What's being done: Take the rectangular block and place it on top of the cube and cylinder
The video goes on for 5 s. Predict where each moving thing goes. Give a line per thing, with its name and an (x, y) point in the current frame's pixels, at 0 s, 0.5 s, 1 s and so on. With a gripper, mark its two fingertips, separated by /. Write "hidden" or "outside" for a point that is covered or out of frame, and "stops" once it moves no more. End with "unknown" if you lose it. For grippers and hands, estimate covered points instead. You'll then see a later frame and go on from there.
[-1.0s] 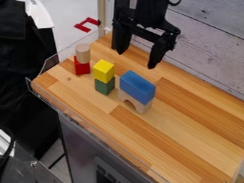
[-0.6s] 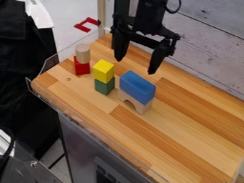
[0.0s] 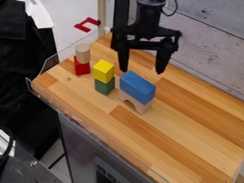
blue rectangular block: (138, 87) (138, 87) (138, 87) (138, 87) (138, 87) (136, 84) (129, 66) (109, 52) (94, 46) (93, 47) (93, 48)
black robot gripper: (124, 71)/(159, 74) (125, 79)/(155, 74) (128, 86)/(154, 77) (130, 92)/(153, 80) (130, 96)/(151, 84) (131, 90)/(145, 80) (122, 72)/(137, 62) (101, 58)/(117, 48) (87, 51)/(101, 42) (86, 52)/(101, 42) (86, 53)/(101, 44)

